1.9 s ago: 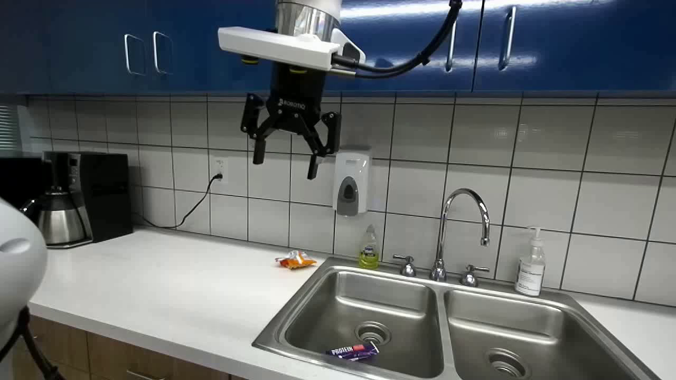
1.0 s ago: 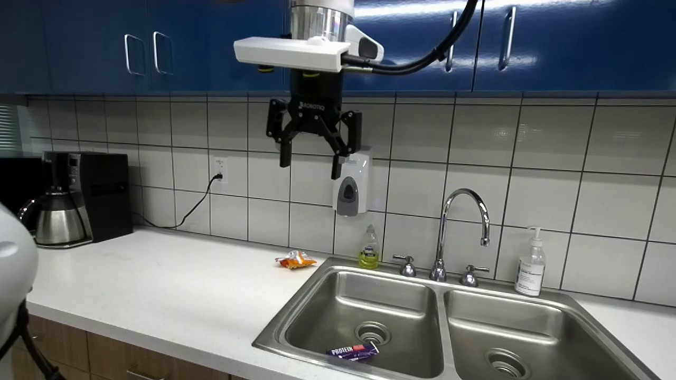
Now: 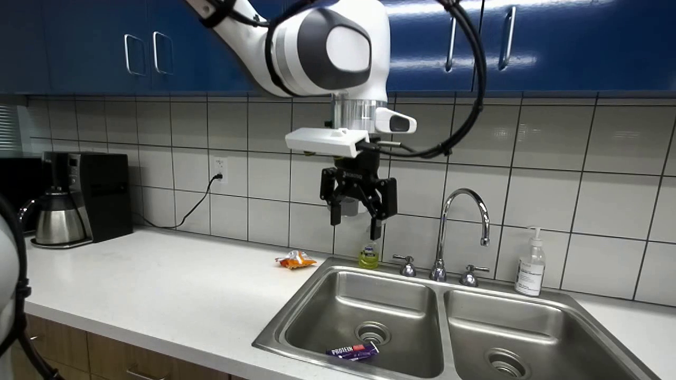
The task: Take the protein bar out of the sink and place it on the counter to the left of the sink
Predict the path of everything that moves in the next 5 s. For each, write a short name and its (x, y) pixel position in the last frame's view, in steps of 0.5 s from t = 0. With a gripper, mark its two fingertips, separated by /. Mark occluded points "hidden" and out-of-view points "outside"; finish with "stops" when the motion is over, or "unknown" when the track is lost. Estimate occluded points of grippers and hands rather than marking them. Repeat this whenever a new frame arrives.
gripper: (377, 239)/(338, 227) (380, 281)/(346, 268) (378, 303)/(347, 291) (376, 319)/(345, 309) (371, 333)/(341, 322) (370, 339)/(341, 328) (370, 340)/(341, 329) (370, 347)/(341, 336) (366, 349)/(338, 339) (366, 351)/(338, 341) (360, 350)/(337, 336)

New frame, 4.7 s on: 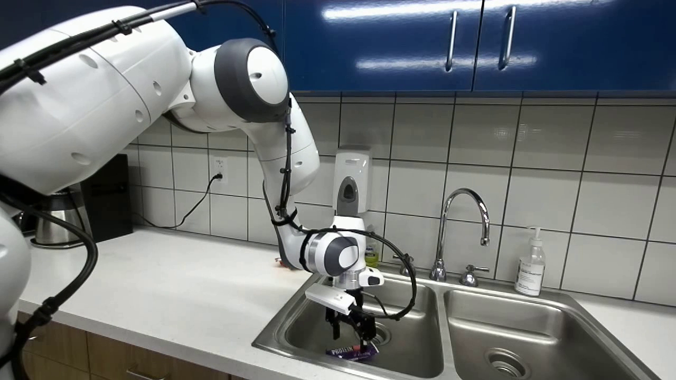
purple protein bar: (353, 351) (353, 351) (353, 351) (353, 351) (353, 351) (353, 351) (355, 345) (358, 338) (358, 326) (355, 305) (326, 299)
gripper: (364, 351)/(337, 340) (359, 350)/(337, 335) (358, 356)/(339, 339) (359, 360)/(342, 342) (360, 365)/(343, 347) (358, 362)/(347, 350) (358, 360)/(351, 352) (361, 355)/(354, 347) (366, 331)/(359, 325) (364, 309)/(356, 303) (344, 295)/(333, 292)

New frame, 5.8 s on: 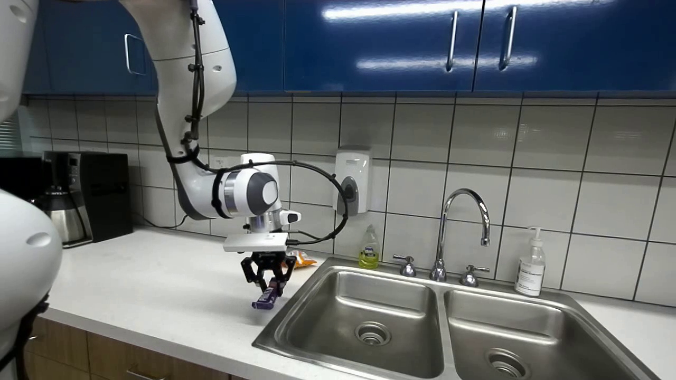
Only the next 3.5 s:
purple protein bar: (269, 296) (249, 304) (243, 311) (242, 314) stops
gripper: (280, 294)/(267, 295) (259, 304)/(245, 305) (253, 310)/(239, 312) (251, 316)/(236, 318) (254, 316)/(231, 319) (261, 307)/(225, 311) (260, 290)/(224, 293) (281, 281)/(247, 277)

